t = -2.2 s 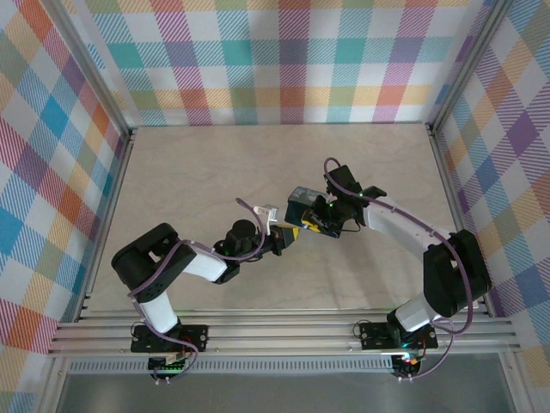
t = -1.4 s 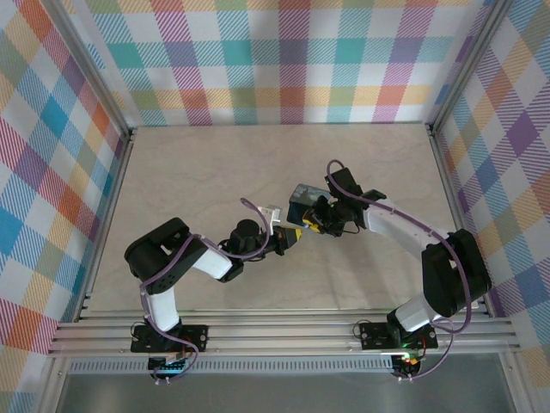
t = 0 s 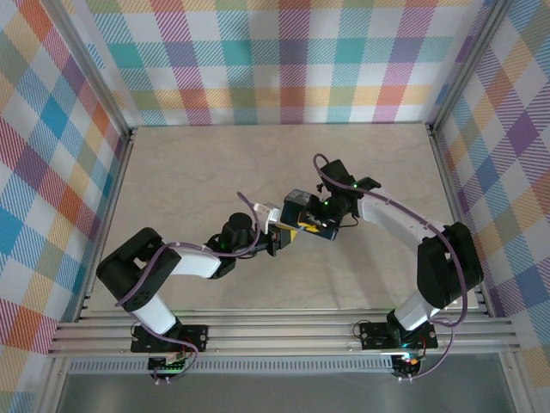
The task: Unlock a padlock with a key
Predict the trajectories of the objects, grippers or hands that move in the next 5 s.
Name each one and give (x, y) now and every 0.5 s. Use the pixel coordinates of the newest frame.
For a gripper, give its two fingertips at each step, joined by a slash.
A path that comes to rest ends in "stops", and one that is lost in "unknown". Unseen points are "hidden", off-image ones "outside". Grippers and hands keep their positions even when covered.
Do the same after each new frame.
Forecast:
small metal keys on ring: (297, 231) (294, 232) (288, 234) (286, 234) (290, 231) (290, 230) stops
robot's left gripper: (296, 230)/(296, 230) (293, 232)/(293, 232) (286, 235)/(286, 235) (284, 235)/(284, 235) (288, 232)/(288, 232) (288, 230)/(288, 230) stops

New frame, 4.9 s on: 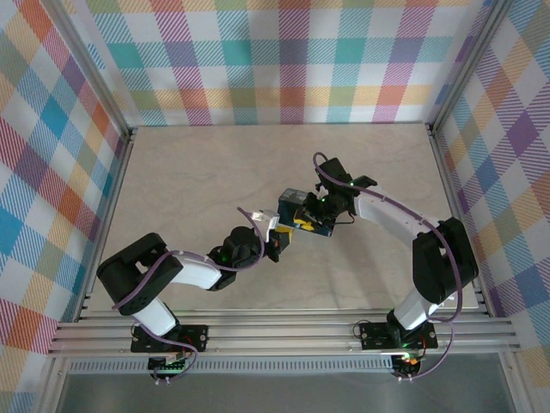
small blue padlock: (298, 225) (299, 225) (303, 223) (304, 226) (305, 227) (305, 232) (308, 233) (312, 229) (311, 228) (311, 228) hidden
small metal keys on ring: (293, 229) (294, 228) (297, 226) (299, 230) (298, 228) (297, 242) (297, 252) (297, 252) hidden hidden (291, 236)
robot's left gripper: (293, 230)/(293, 230) (292, 228)/(292, 228) (296, 226)/(296, 226) (300, 231)/(300, 231) (297, 225)/(297, 225) (302, 216)/(303, 216) (287, 223)/(290, 225) (290, 244)/(296, 248) (296, 254)/(302, 258) (292, 257)/(292, 258) (286, 235)/(286, 235)
robot's right gripper: (298, 219)/(302, 221) (299, 218)/(303, 221) (302, 217)/(306, 219) (304, 221)/(307, 223) (304, 219)/(308, 221) (302, 231)/(306, 233) (305, 227)/(312, 230) (306, 226)/(321, 231) (316, 235)/(331, 240) (319, 230)/(332, 236) (304, 223)/(311, 232)

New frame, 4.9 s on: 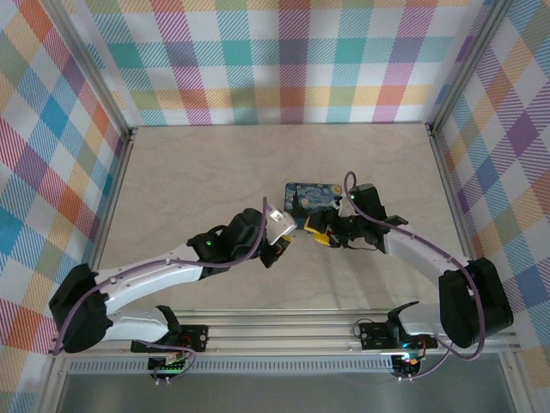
small metal keys on ring: (292, 237) (290, 234) (291, 234) (291, 233) (293, 228) (292, 222) (287, 219) (286, 219) stops
robot's left gripper: (289, 238)/(289, 238) (284, 233)/(284, 233) (286, 231)/(286, 231) (289, 233)/(289, 233) (284, 232)/(289, 238) (277, 223)/(285, 228) (285, 220)/(291, 224) (283, 216)/(287, 219) (288, 218)/(288, 218) (286, 220)/(286, 220) (280, 219)/(280, 219)
robot's right gripper: (307, 224)/(314, 232) (294, 220)/(299, 229) (288, 224)/(291, 232) (288, 224)/(289, 226) (291, 226)/(291, 226) (292, 212)/(292, 212) (286, 209)/(286, 209) (284, 209)/(284, 209) stops

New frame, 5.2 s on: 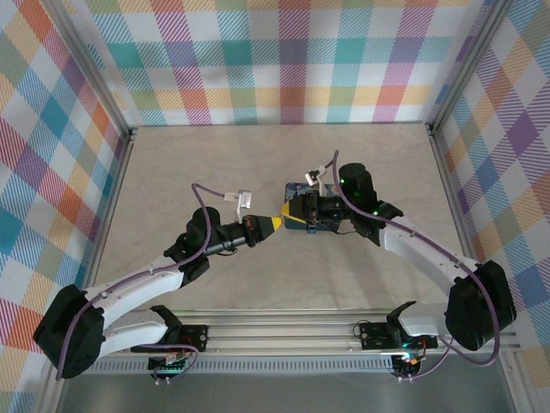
small metal keys on ring: (281, 218) (280, 218) (279, 219) (278, 219) (276, 220) (275, 220) (263, 230) (261, 232) (260, 232) (254, 237) (251, 242)
robot's left gripper: (279, 219)/(279, 219) (279, 219)/(279, 219) (273, 216)/(277, 218) (277, 219)/(279, 221) (279, 221)/(279, 221) (271, 222)/(271, 222) (260, 231)/(260, 231) (259, 232)/(259, 232) (257, 232)/(258, 232) (253, 238)/(253, 238) (249, 241)/(249, 241)
robot's right gripper: (283, 207)/(285, 209) (283, 209)/(283, 209) (283, 209)/(283, 209) (284, 212)/(284, 212) (284, 211)/(284, 211) (286, 207)/(296, 207) (293, 229)/(310, 228) (305, 224)/(322, 224) (303, 223)/(316, 223) (304, 219)/(315, 220) (307, 217)/(312, 217)

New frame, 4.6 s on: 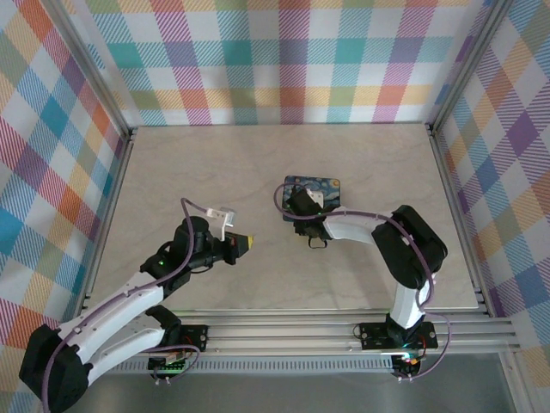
blue Starry Night tin box: (311, 200) (313, 200) (311, 208) (301, 215) stops
small blue padlock: hidden hidden (305, 223) (296, 228) stops
small metal keys on ring: (253, 238) (251, 244) (270, 241) (285, 236) (286, 234) stops
robot's left gripper: (251, 238)/(251, 238) (249, 243)/(249, 243) (268, 241)/(268, 241) (286, 238)/(286, 238) stops
robot's right gripper: (305, 219)/(315, 220) (307, 219)/(312, 219) (305, 221)/(310, 222) (293, 223)/(297, 225) stops

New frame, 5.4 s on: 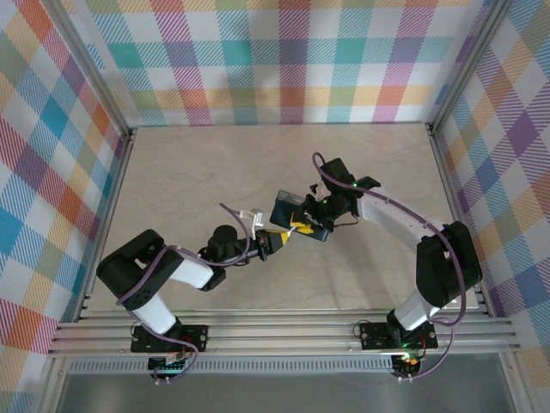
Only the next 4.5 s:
small blue padlock: (294, 227) (296, 234) (298, 241) (300, 244) (300, 244) (301, 246) stops
small metal keys on ring: (290, 231) (292, 238) (295, 245) (297, 251) stops
robot's left gripper: (288, 233)/(288, 233) (294, 231)/(294, 231) (296, 247)/(296, 247) (298, 253)/(298, 253) stops
robot's right gripper: (294, 223)/(298, 225) (296, 223)/(301, 226) (297, 234)/(304, 238) (297, 233)/(309, 241) (297, 232)/(308, 240) (297, 232)/(309, 241) (299, 235)/(311, 243) (299, 236)/(310, 244) (301, 238)/(308, 242) (303, 240)/(307, 243)

